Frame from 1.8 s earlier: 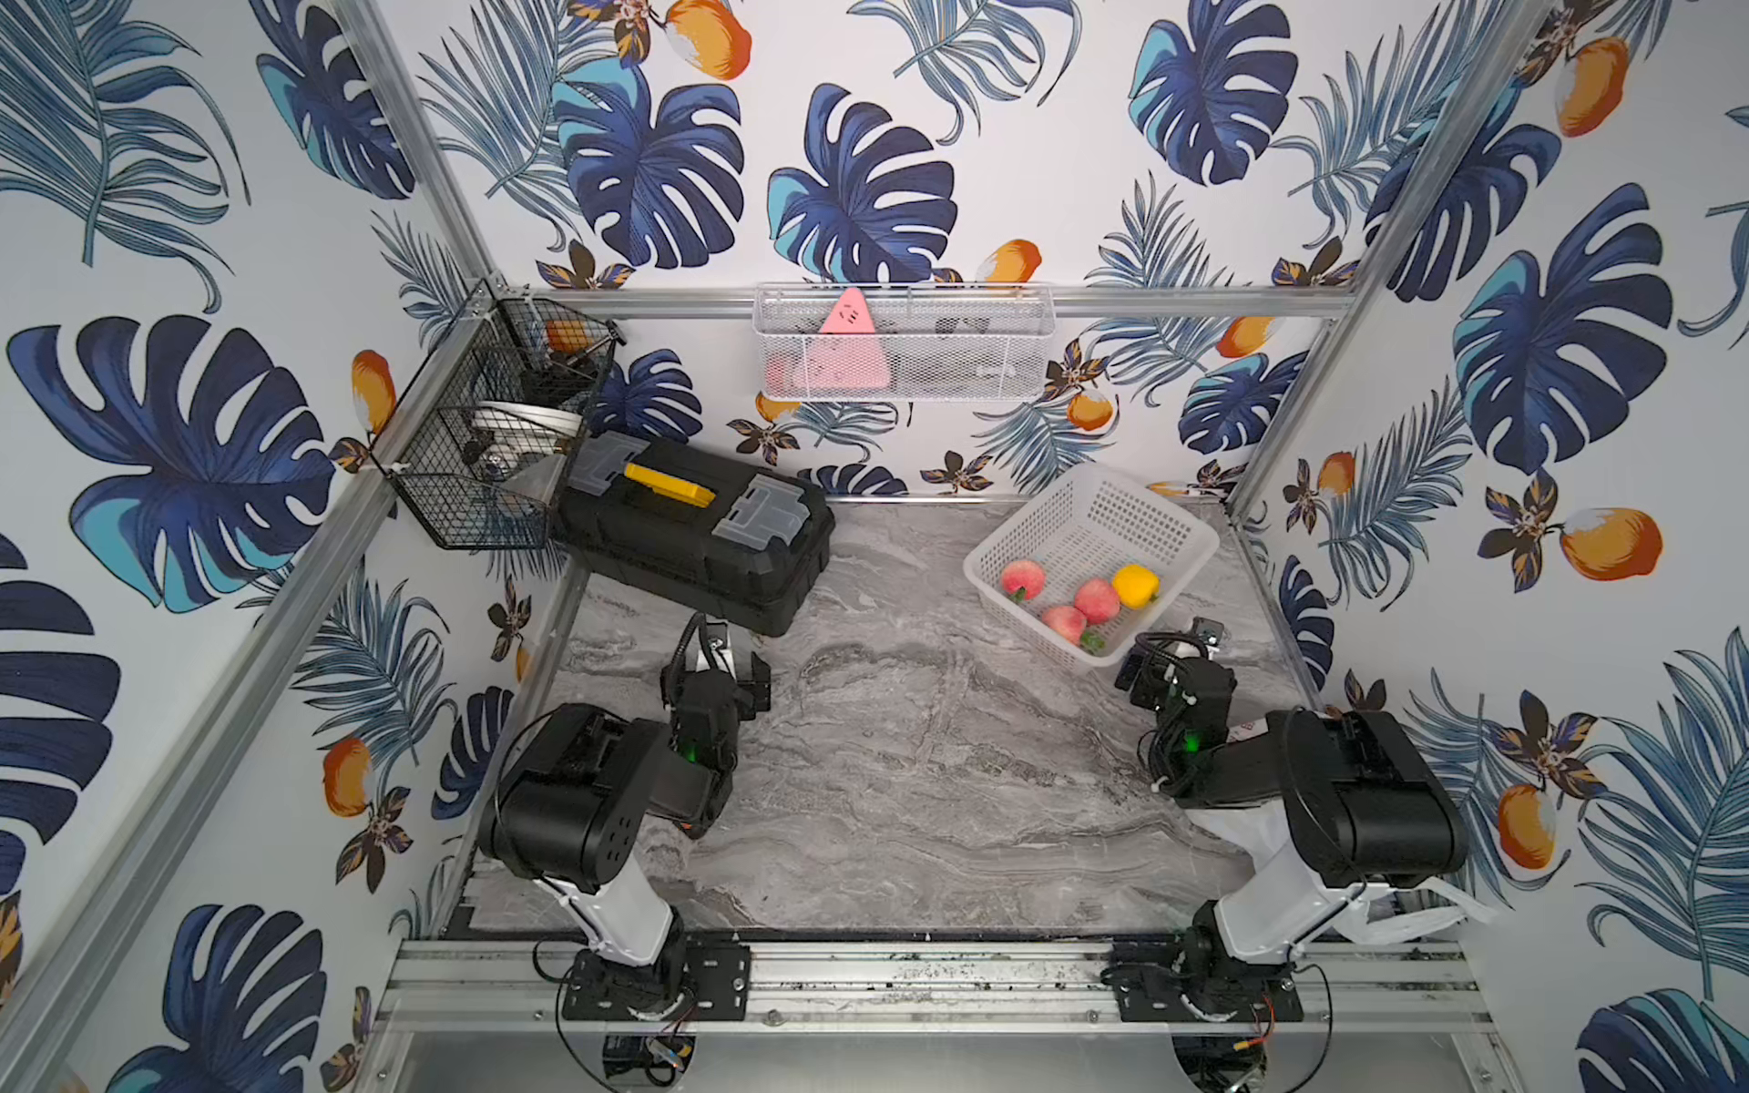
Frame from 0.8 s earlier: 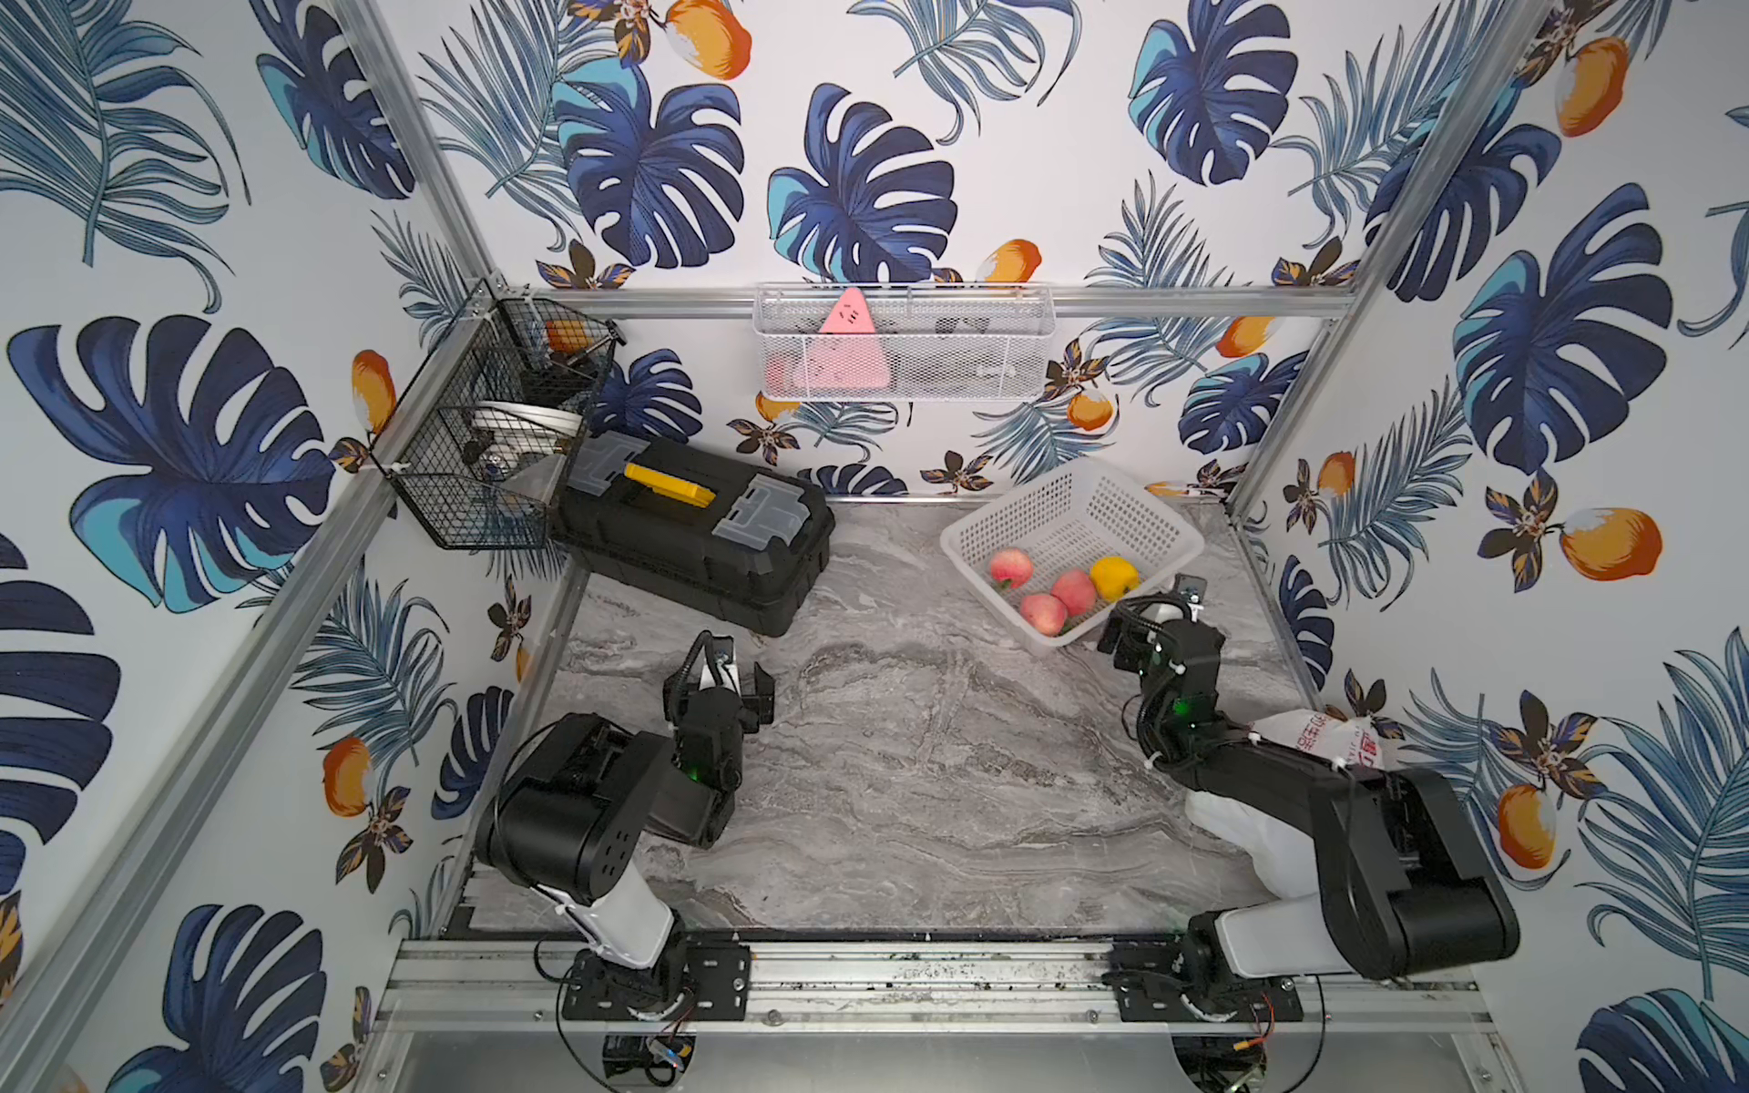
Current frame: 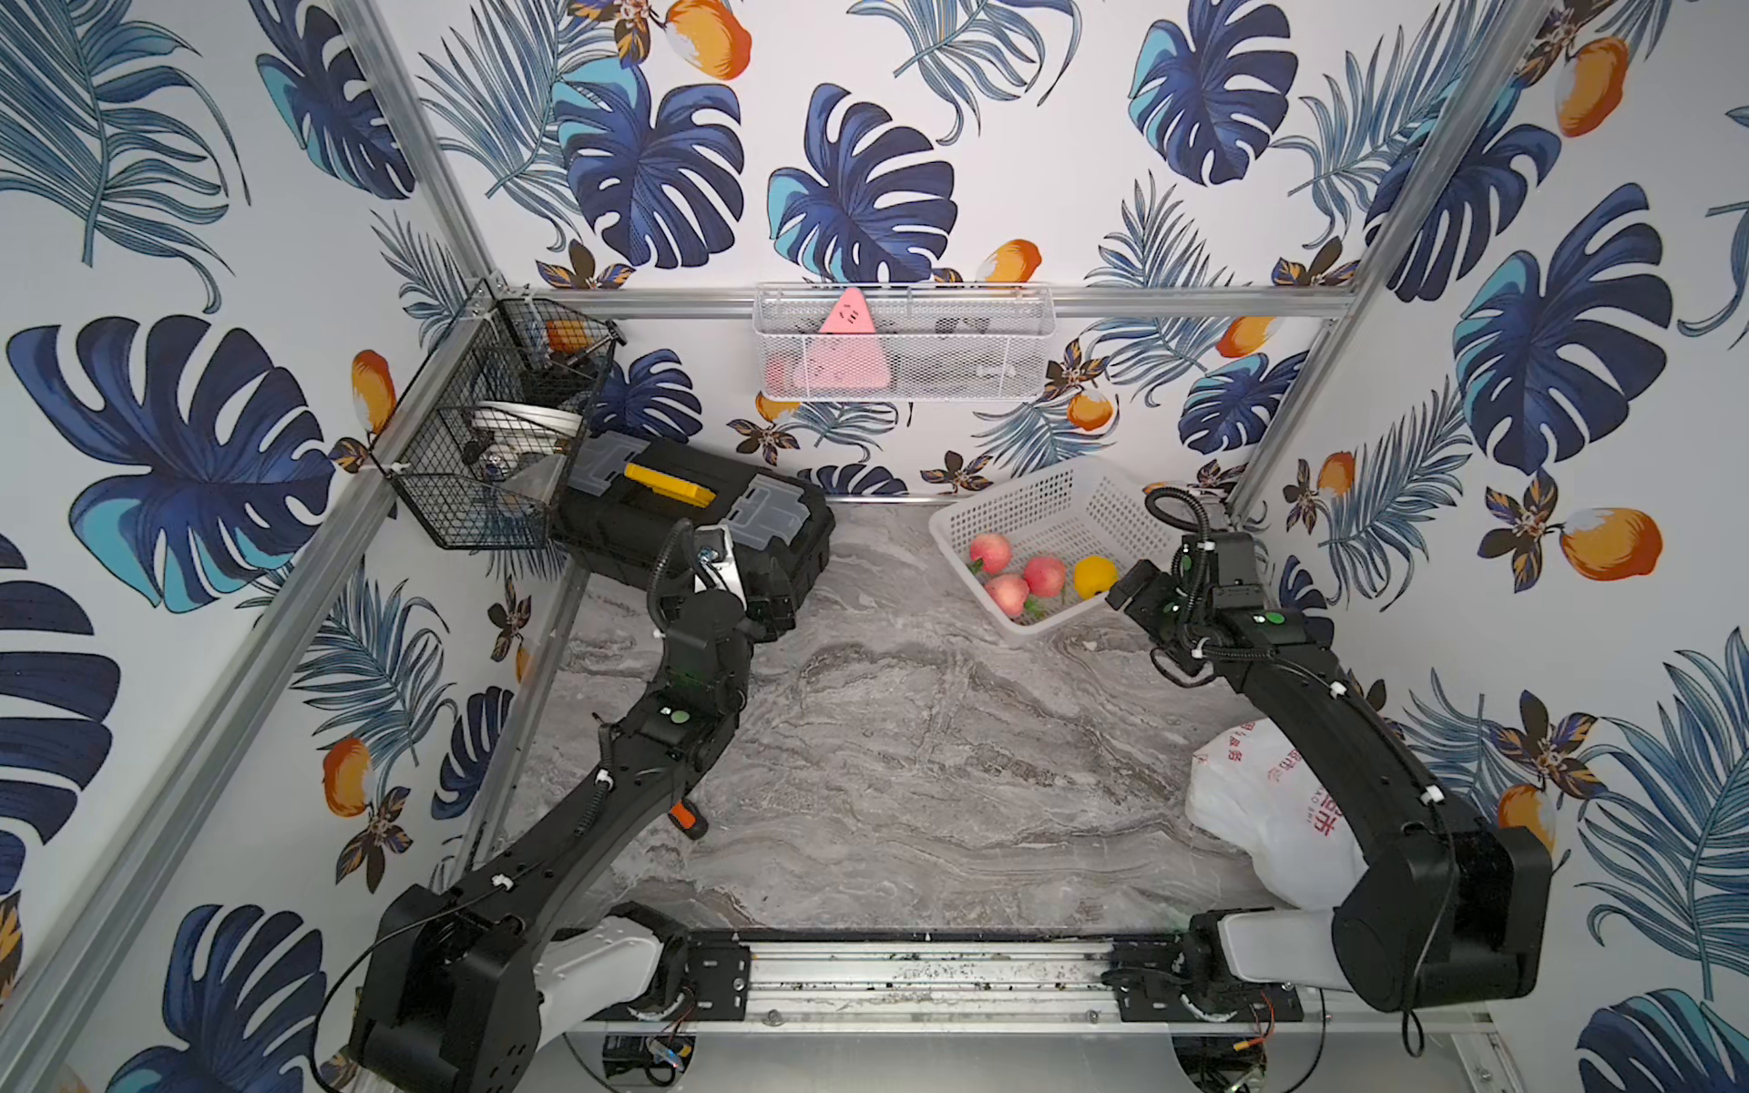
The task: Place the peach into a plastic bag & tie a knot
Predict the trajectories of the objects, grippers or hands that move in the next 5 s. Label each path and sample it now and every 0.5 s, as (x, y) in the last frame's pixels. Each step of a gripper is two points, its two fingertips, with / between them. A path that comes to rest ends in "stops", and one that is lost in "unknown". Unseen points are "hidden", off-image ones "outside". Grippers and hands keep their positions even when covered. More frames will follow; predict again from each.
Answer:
white plastic basket: (1055, 544) (1055, 544) (1058, 544) (976, 615) (900, 680) (883, 696) stops
yellow fruit: (1093, 574) (1093, 574) (1096, 579) (1028, 619) (943, 663) (888, 681) stops
pink peach: (1041, 577) (1039, 579) (1044, 585) (980, 655) (915, 718) (893, 731) stops
pink peach: (989, 555) (989, 555) (992, 557) (925, 649) (854, 739) (825, 762) (834, 745) stops
pink peach: (1006, 593) (1006, 596) (1008, 601) (958, 686) (907, 764) (892, 781) stops
white plastic bag with red print: (1306, 820) (1306, 820) (1306, 820) (1306, 820) (1306, 820) (1306, 820) (1306, 820) (1258, 789) (1144, 697) (1029, 605) (1010, 583)
robot's left gripper: (697, 571)/(774, 564) (794, 576)/(852, 578) (844, 590)/(895, 600) (860, 586)/(902, 597) (849, 582)/(892, 591) (849, 583)/(891, 592) (864, 594)/(905, 603) (869, 600)/(906, 608) (868, 549)/(913, 553) (919, 563)/(968, 564) (980, 559)/(1033, 573)
robot's right gripper: (1112, 588)/(1163, 633) (1099, 583)/(1130, 626) (1091, 601)/(1101, 615) (1082, 626)/(1087, 631) (976, 713)/(982, 715) (1050, 644)/(1109, 671) (1233, 692)/(1306, 743) (1225, 741)/(1244, 758) (1122, 654)/(1123, 654) (977, 644)/(978, 644) (953, 651)/(954, 651)

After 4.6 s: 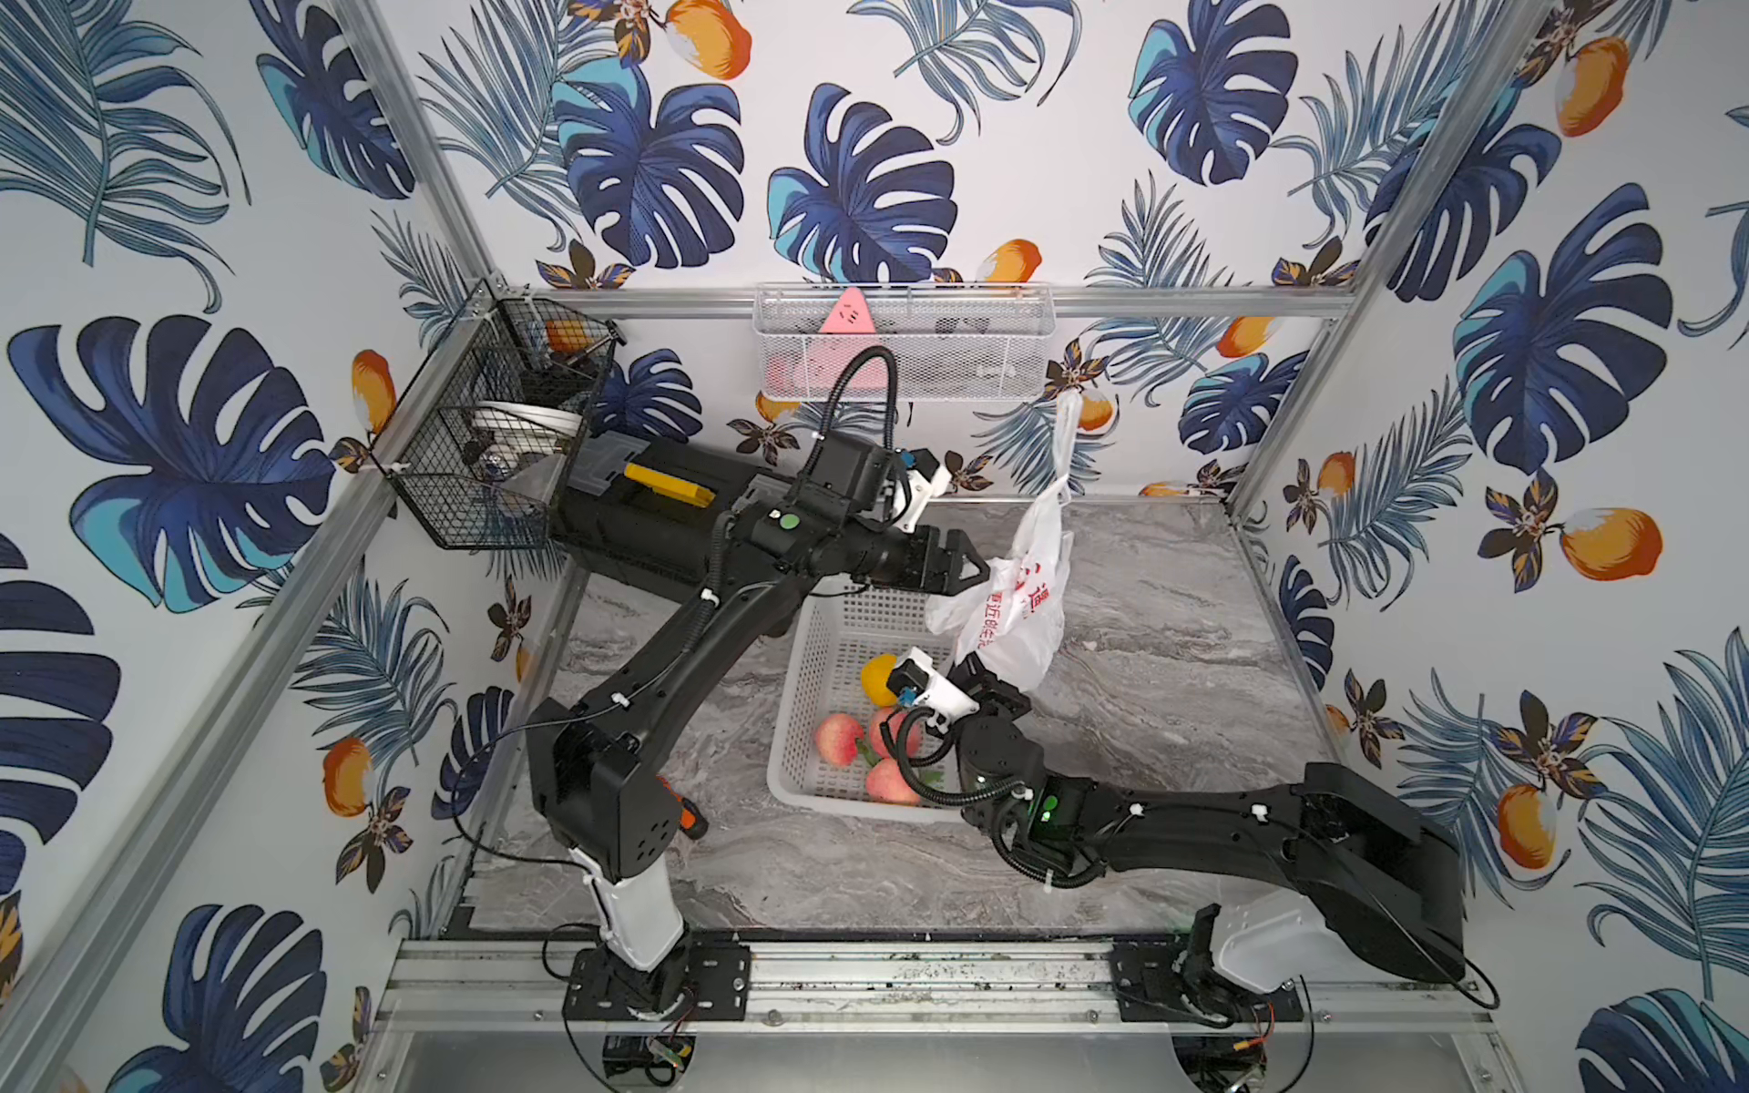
white plastic bag with red print: (1014, 593) (1009, 581) (1005, 569) (1000, 557) (1049, 547) (1075, 569) (1069, 596) (1140, 695) (1154, 734) (1106, 717) (1090, 710)
robot's left gripper: (938, 570)/(988, 573) (987, 559)/(1041, 577) (1013, 587)/(1044, 605) (984, 511)/(986, 512) (1021, 505)/(1023, 507) (1056, 539)/(1058, 541) (1048, 560)/(1051, 563) (1005, 564)/(1033, 582) (904, 637)/(935, 648) (834, 675)/(887, 688) (855, 672)/(905, 688)
robot's right gripper: (966, 645)/(967, 645) (951, 653)/(952, 652) (948, 664)/(948, 663) (955, 678)/(1006, 646) (1112, 563)/(1149, 604) (1124, 522)/(1140, 582) (1131, 604)/(1132, 606) (1202, 590)/(1202, 591) (1178, 650)/(1178, 650) (1140, 610)/(1141, 610) (1127, 621)/(1128, 621)

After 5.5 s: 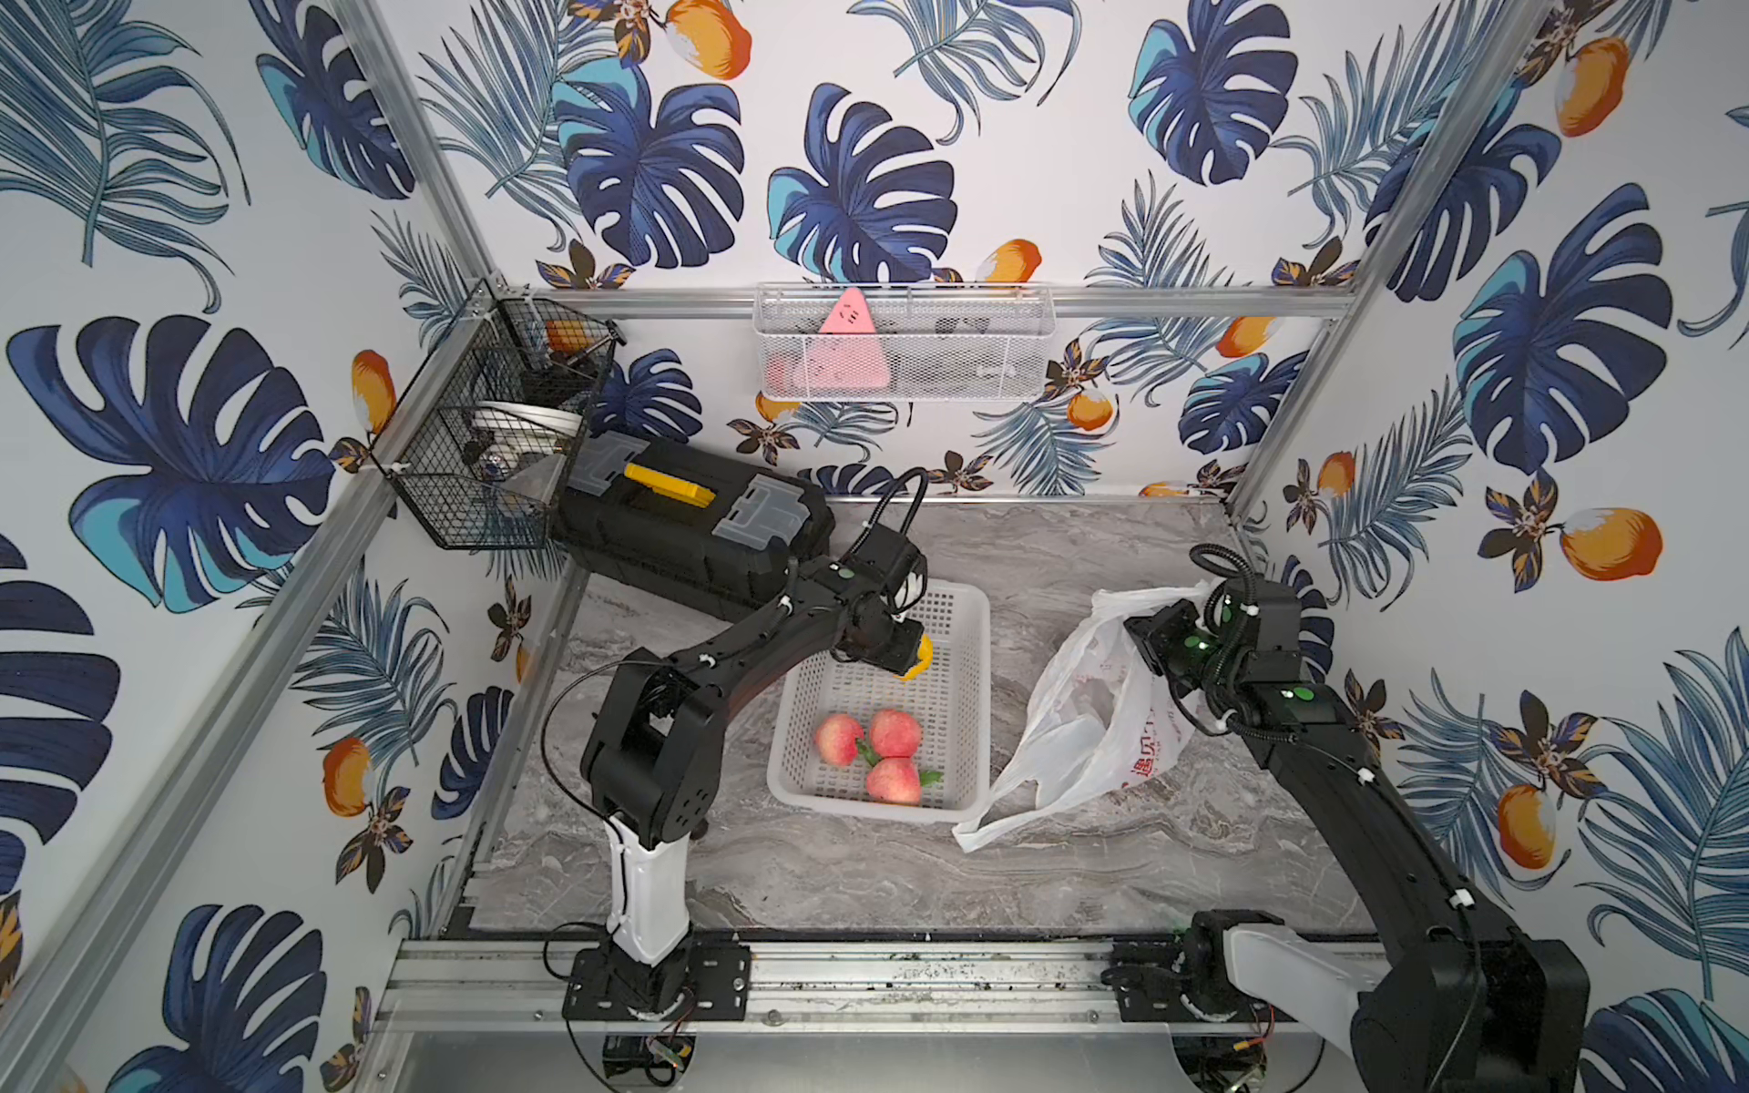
yellow fruit: (907, 653) (1028, 682) (1093, 698) stops
pink peach: (894, 732) (894, 732) (894, 732) (894, 732) (894, 732) (903, 713) (977, 688) (1052, 674) hidden hidden hidden
robot's left gripper: (889, 653)/(913, 662) (1044, 706)/(1070, 718) (1068, 690)/(1114, 710) (977, 665)/(1024, 687) (864, 715)/(913, 740) (883, 713)/(913, 727) (1019, 711)/(1050, 725) (1092, 682)/(1122, 696) (1091, 668)/(1138, 692) (1053, 678)/(1101, 706) (1025, 724)/(1067, 755)

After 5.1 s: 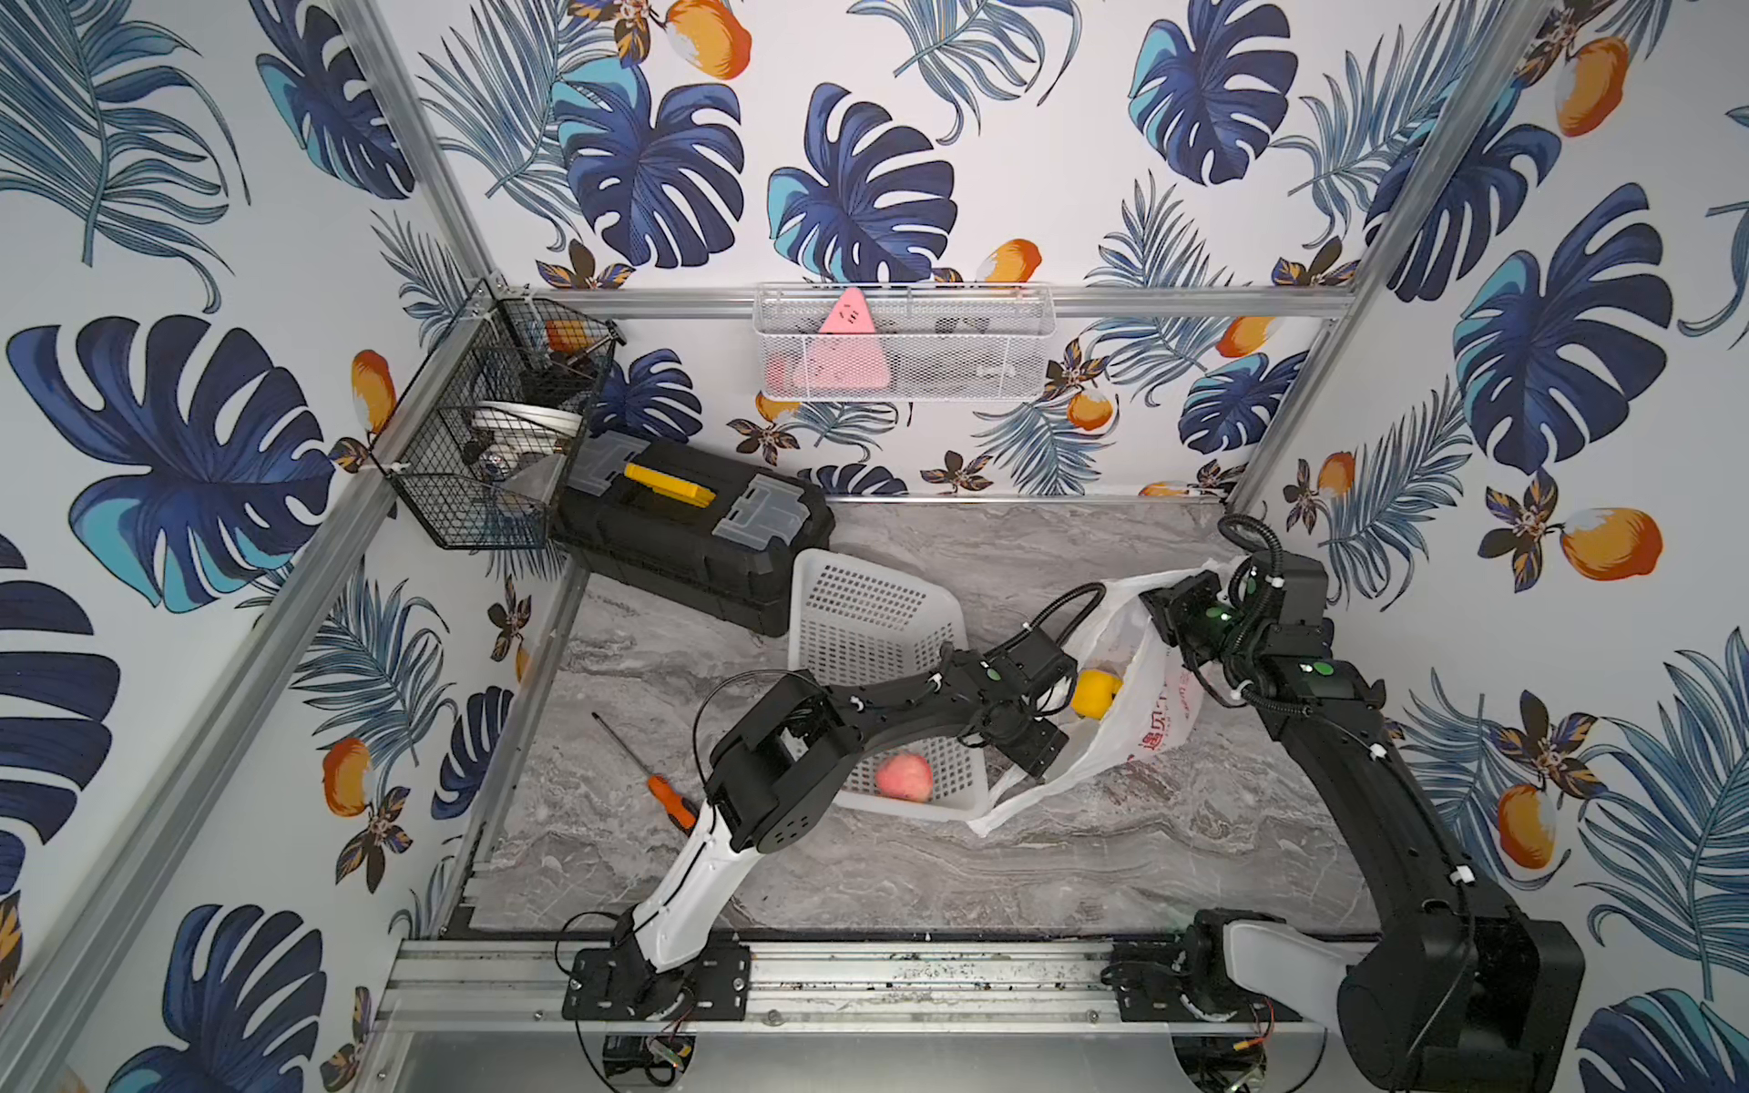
yellow fruit: (1093, 694) (1092, 693) (1070, 676) (1058, 700) (1052, 719) stops
pink peach: hidden (918, 738) (921, 738) (921, 738) (921, 738) (928, 738) (943, 738) (943, 735) (954, 634) (1064, 680) (1032, 708)
robot's left gripper: (1014, 731)/(1053, 762) (1028, 739)/(1043, 750) (1038, 700)/(1039, 701) (1042, 673)/(1043, 673) (963, 649)/(998, 658) (860, 703)/(906, 713) (902, 733)/(947, 748) (917, 725)/(942, 731) (932, 636)/(958, 643) (1041, 675)/(1069, 687) (1000, 648)/(1044, 668)
robot's right gripper: (1142, 592)/(1142, 593) (1151, 588)/(1151, 589) (1171, 565)/(1171, 566) (1212, 584)/(1213, 585) (1182, 630)/(1182, 631) (1174, 623)/(1174, 623) stops

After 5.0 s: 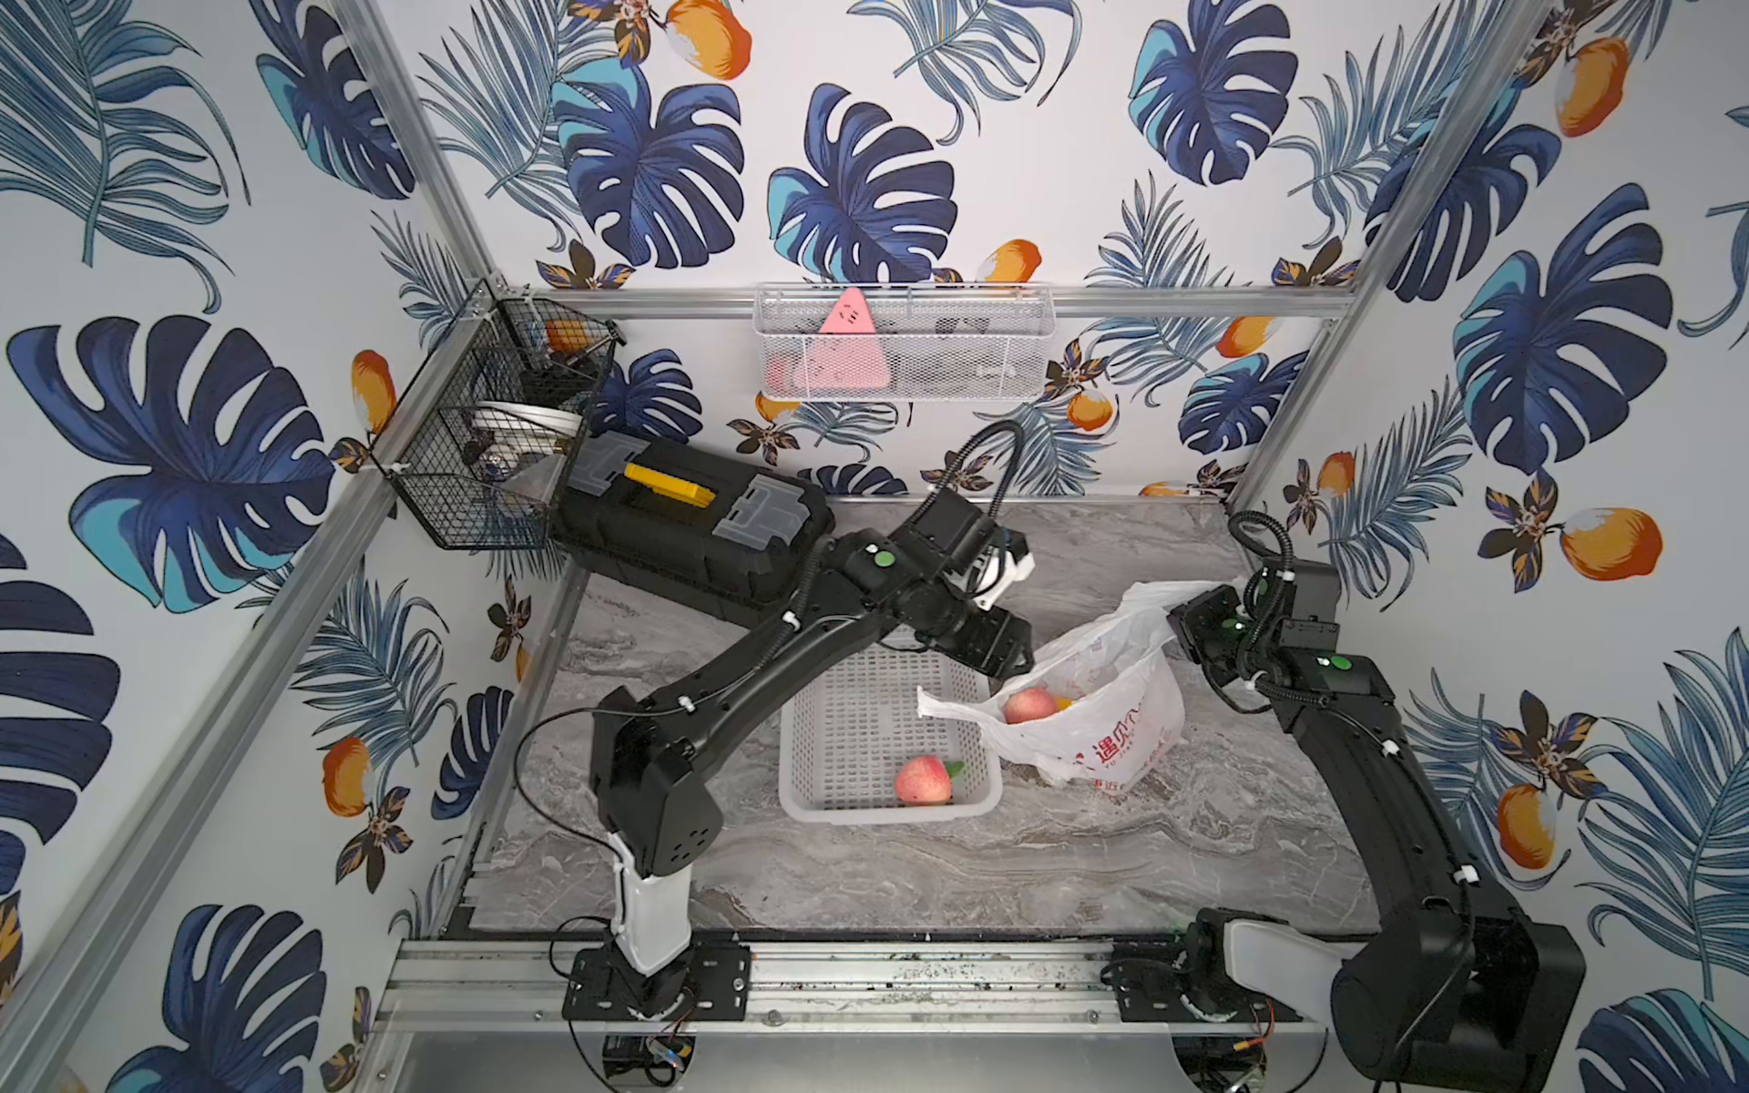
white plastic basket: (888, 700) (888, 700) (888, 700) (888, 700) (888, 700) (888, 700) (888, 700) (882, 703) (860, 715) (837, 727) (812, 729)
pink peach: (924, 781) (924, 781) (924, 780) (946, 739) (1024, 666) (1074, 702) hidden hidden hidden hidden hidden
robot's left gripper: (985, 645)/(1030, 665) (872, 737)/(919, 755) (899, 768)/(945, 790) (903, 714)/(937, 729) (1040, 661)/(1074, 677) (1037, 683)/(1085, 708) (854, 646)/(909, 665) (770, 691)/(815, 693) (788, 727)/(796, 727) (734, 711)/(743, 710) (678, 699)/(720, 696)

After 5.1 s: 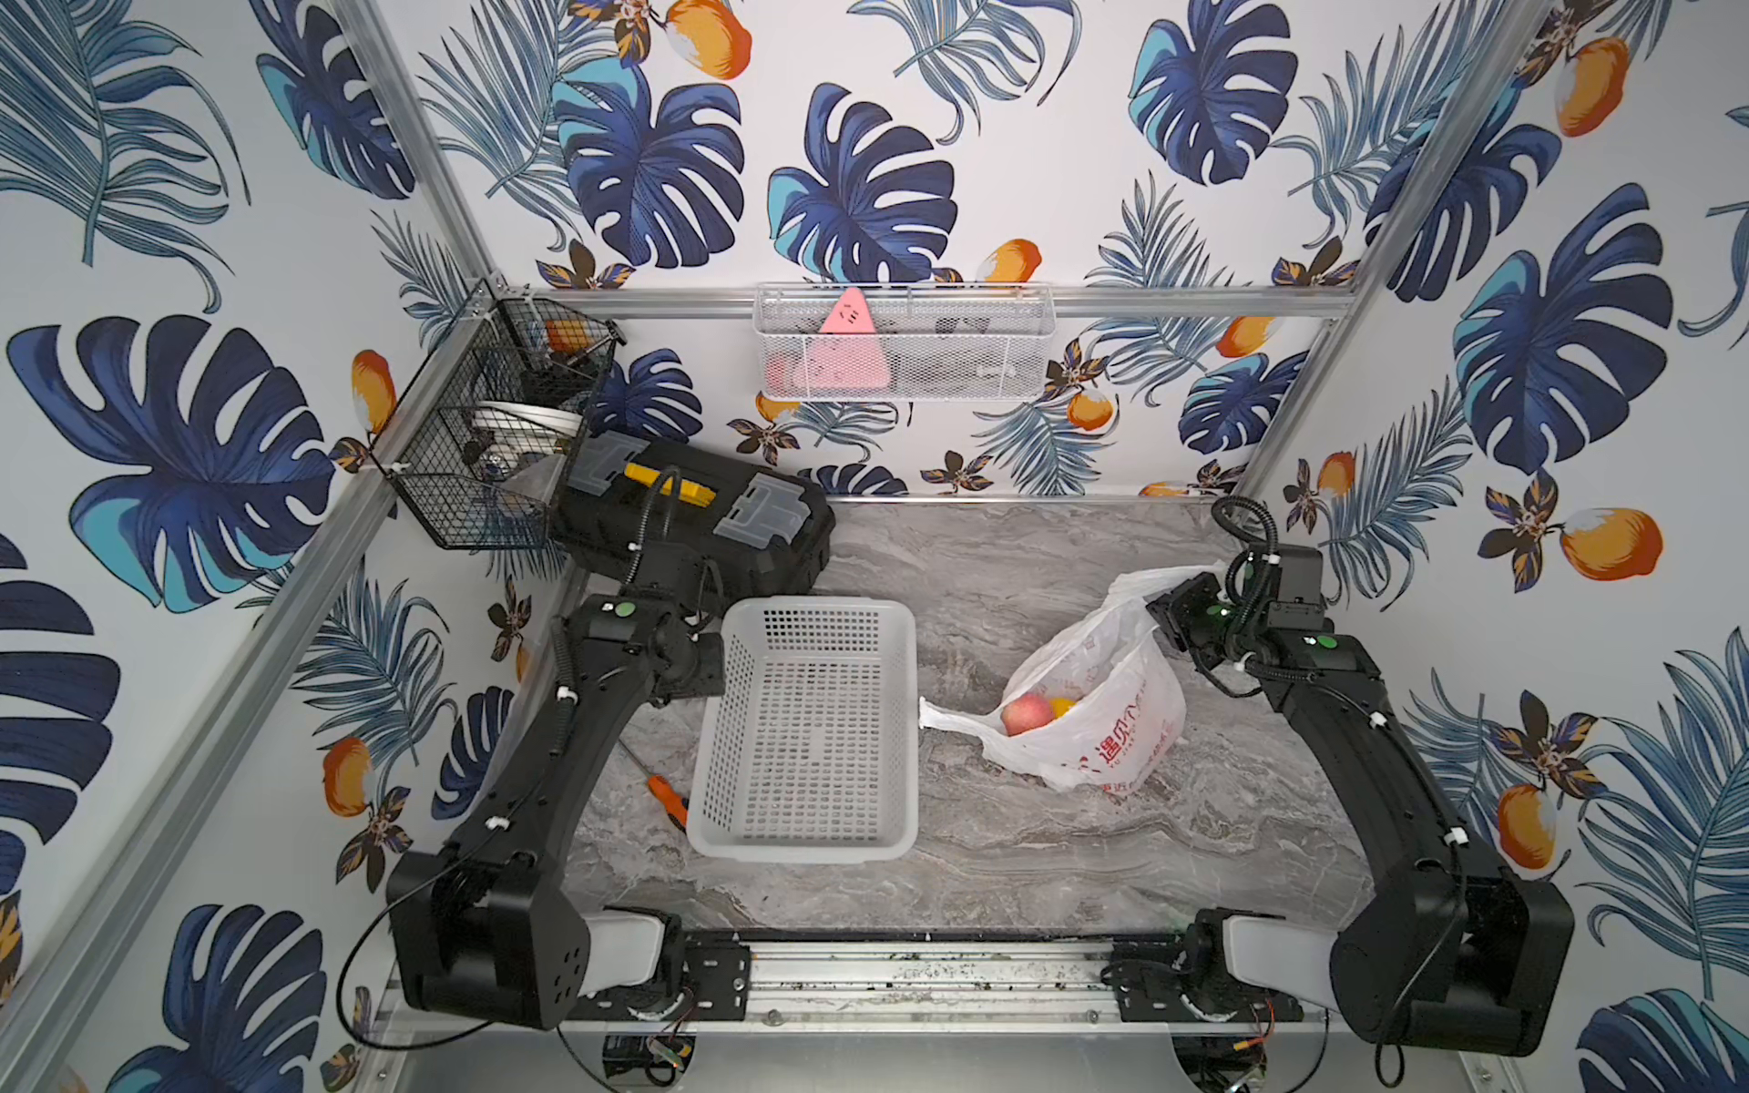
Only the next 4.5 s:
white plastic bag with red print: (1096, 700) (1096, 700) (1088, 691) (1061, 659) (1072, 661) (1064, 673) stops
robot's left gripper: (669, 681)/(714, 678) (885, 721)/(931, 735) (943, 716)/(977, 727) (974, 584)/(977, 584) (993, 616)/(995, 617) (990, 601)/(994, 604) (984, 602)/(988, 606) (986, 604)/(989, 607) (948, 577)/(970, 599) (918, 621)/(954, 650)
robot's right gripper: (1149, 605)/(1149, 606) (1149, 605)/(1149, 606) (1153, 604)/(1154, 605) (1193, 571)/(1194, 571) (1190, 602)/(1191, 606) (1154, 525)/(1181, 540) (966, 634)/(996, 612) (950, 632)/(973, 614) (965, 602)/(969, 600) (973, 584)/(981, 581)

